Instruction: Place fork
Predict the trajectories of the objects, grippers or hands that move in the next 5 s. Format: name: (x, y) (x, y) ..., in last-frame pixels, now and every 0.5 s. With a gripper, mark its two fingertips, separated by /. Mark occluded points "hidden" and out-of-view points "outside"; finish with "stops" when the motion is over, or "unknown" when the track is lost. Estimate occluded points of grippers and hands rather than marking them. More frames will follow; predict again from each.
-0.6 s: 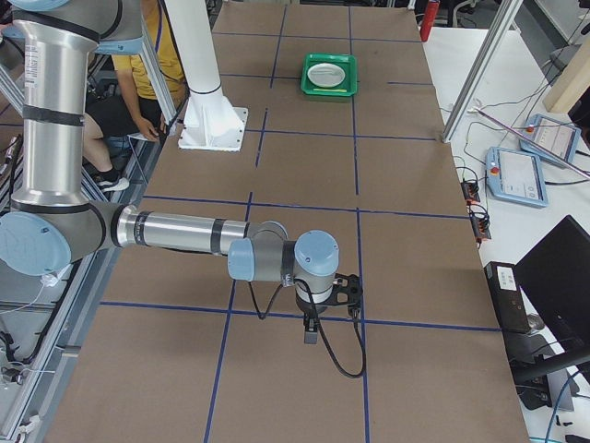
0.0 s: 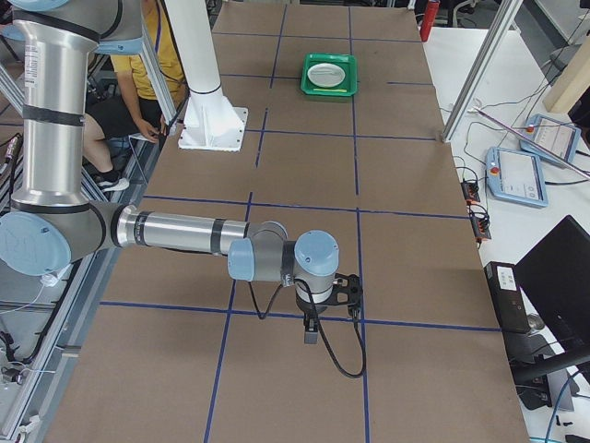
pale plastic fork: (326, 74) (326, 74) (326, 74) (326, 74) (326, 74) (326, 74) (326, 74) (326, 73) (326, 69) (326, 64) (327, 62)
right gripper: outside outside (331, 33)/(331, 30) (329, 44)/(329, 41) (326, 66)/(326, 63) (324, 71)/(324, 68) (323, 74)/(323, 71) (322, 75)/(322, 73) (322, 71)/(322, 69) (322, 66)/(322, 64) (323, 63)/(323, 61)

